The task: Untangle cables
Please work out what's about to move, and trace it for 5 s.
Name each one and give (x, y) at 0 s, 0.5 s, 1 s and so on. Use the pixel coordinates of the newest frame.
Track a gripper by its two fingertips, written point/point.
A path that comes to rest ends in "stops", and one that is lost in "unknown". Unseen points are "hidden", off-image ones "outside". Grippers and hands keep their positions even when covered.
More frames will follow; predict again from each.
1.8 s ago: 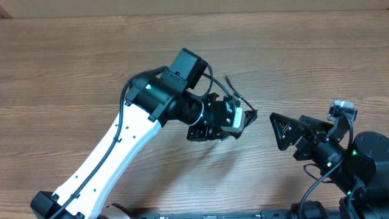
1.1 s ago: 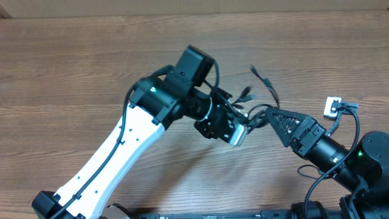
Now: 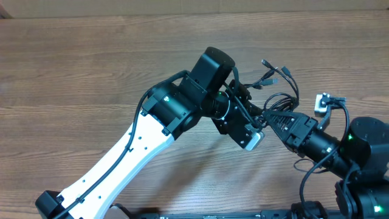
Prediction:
tangled black cable bundle: (275, 99) (266, 100) hidden hidden (249, 108) (259, 115) (269, 120) (277, 119) (282, 113) stops
robot's left gripper: (261, 114)/(260, 115) (257, 106)/(257, 107) (257, 105)/(257, 105) (240, 86)/(240, 86) (253, 98)/(253, 98) (261, 106)/(261, 107) (268, 116)/(269, 116) (271, 112)/(271, 112) (272, 123)/(272, 124) (270, 123)/(271, 123) (259, 120)/(259, 120)
robot's right gripper: (263, 116)/(266, 119) (266, 118)/(266, 118) (267, 117)/(267, 117) (268, 117)/(268, 117) (260, 120)/(278, 120) (265, 112)/(285, 111) (268, 110)/(287, 109) (275, 113)/(295, 114) (280, 107)/(287, 107) (286, 112)/(286, 112) (291, 116)/(291, 116)

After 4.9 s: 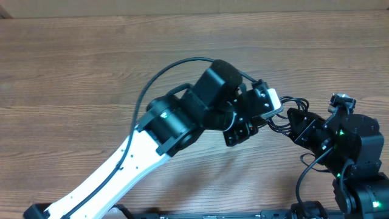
tangled black cable bundle: (284, 114) (277, 118) (288, 116) (271, 120) (258, 123) (250, 127) (247, 124) (244, 122) (240, 120) (238, 112) (239, 109)
robot's left gripper: (262, 120)/(262, 121) (250, 115)/(251, 116) (236, 98)/(250, 130) (234, 94)/(250, 134) (231, 98)/(247, 137) (233, 99)/(249, 137) (241, 114)/(245, 124) (241, 117)/(241, 118) (231, 115)/(231, 115) (225, 107)/(225, 107) (226, 104)/(226, 104)
robot's right gripper: (291, 115)/(291, 115) (291, 117)/(291, 117) (301, 115)/(301, 115) (284, 111)/(284, 111) (269, 110)/(269, 110) (259, 114)/(259, 114) (256, 117)/(256, 117) (252, 122)/(259, 114) (259, 110)/(280, 101) (268, 102)/(292, 99) (261, 113)/(274, 108)

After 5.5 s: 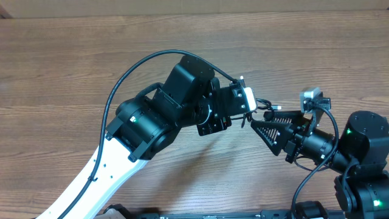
tangled black cable bundle: (246, 112) (252, 114) (255, 119) (255, 120) (253, 120) (247, 120) (244, 118) (238, 115) (240, 124) (246, 123) (234, 127)
robot's left gripper: (235, 104)/(235, 104) (240, 107)/(240, 107) (247, 116)/(247, 116) (247, 117)/(247, 117) (243, 110)/(243, 110) (242, 108)/(242, 108) (233, 103)/(233, 103) (231, 106)/(231, 106) (232, 110)/(232, 110) (236, 107)/(236, 107) (230, 111)/(230, 111)
robot's right gripper: (252, 124)/(262, 116) (248, 128)/(258, 115) (252, 120)/(259, 113) (256, 117)/(256, 116) (256, 113)/(256, 113) (256, 110)/(256, 110) (254, 113)/(257, 109) (253, 110)/(267, 99) (259, 106)/(275, 100) (259, 114)/(275, 107) (247, 137)/(257, 120)

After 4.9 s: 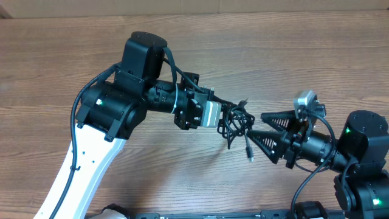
tangled black cable bundle: (235, 123) (227, 142) (221, 152) (223, 153) (225, 156) (227, 159) (232, 158) (238, 154) (240, 155) stops
robot's left gripper: (231, 107)/(230, 108) (222, 127)/(222, 127) (221, 137)/(221, 137) (226, 139)/(226, 139) (227, 138)/(227, 138) (232, 145)/(231, 145) (239, 146)/(239, 146) (245, 138)/(245, 138) (248, 143)/(248, 144) stops
robot's right gripper: (247, 134)/(259, 118) (246, 139)/(256, 120) (246, 140)/(255, 121) (245, 148)/(251, 127) (245, 160)/(247, 135) (246, 160)/(247, 133) (247, 160)/(246, 140) (247, 158)/(246, 148) (248, 160)/(246, 147) (247, 151)/(247, 151) (247, 142)/(247, 142)

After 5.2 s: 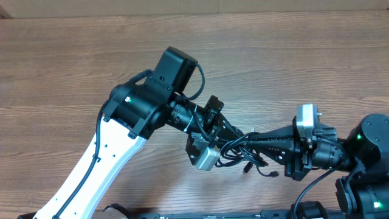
tangled black cable bundle: (241, 151) (244, 153) (241, 172) (237, 165) (231, 156) (228, 148) (228, 146) (233, 145) (241, 142) (244, 139) (245, 139)
robot's left gripper: (246, 146)/(245, 146) (244, 153)/(244, 153) (245, 166)/(245, 166) (238, 152)/(238, 153) (234, 143)/(234, 143) (230, 136)/(230, 136) (233, 134)/(233, 134) (242, 134)/(242, 134) (249, 132)/(249, 132) (249, 132)/(249, 132) (252, 129)/(251, 129)
robot's right gripper: (248, 137)/(248, 137) (251, 120)/(251, 119) (263, 95)/(263, 95) (254, 115)/(269, 99) (247, 133)/(257, 111) (245, 143)/(252, 118) (245, 146)/(252, 119) (244, 148)/(251, 122) (250, 133)/(250, 132) (248, 139)/(252, 128) (246, 145)/(251, 130)

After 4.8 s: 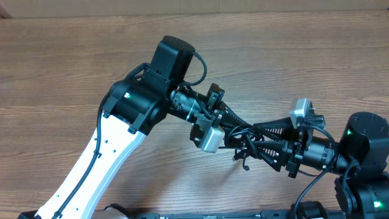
tangled black cable bundle: (245, 140) (246, 137) (247, 131) (251, 126) (252, 126) (254, 130) (246, 128) (237, 123) (227, 119) (227, 124) (232, 125)
robot's left gripper: (250, 131)/(250, 131) (252, 128)/(252, 128) (252, 129)/(252, 130) (251, 132)/(251, 132) (256, 135)/(256, 135) (257, 140)/(257, 141) (253, 131)/(253, 131) (236, 108)/(236, 108) (233, 108)/(233, 109) (235, 109)/(235, 110) (244, 116)/(244, 116)
robot's right gripper: (246, 144)/(252, 129) (249, 138)/(249, 138) (253, 125)/(253, 125) (257, 108)/(257, 108) (258, 103)/(258, 103) (254, 110)/(266, 95) (251, 117)/(274, 98) (247, 130)/(269, 112) (247, 127)/(267, 106) (244, 137)/(259, 110) (242, 140)/(255, 113)

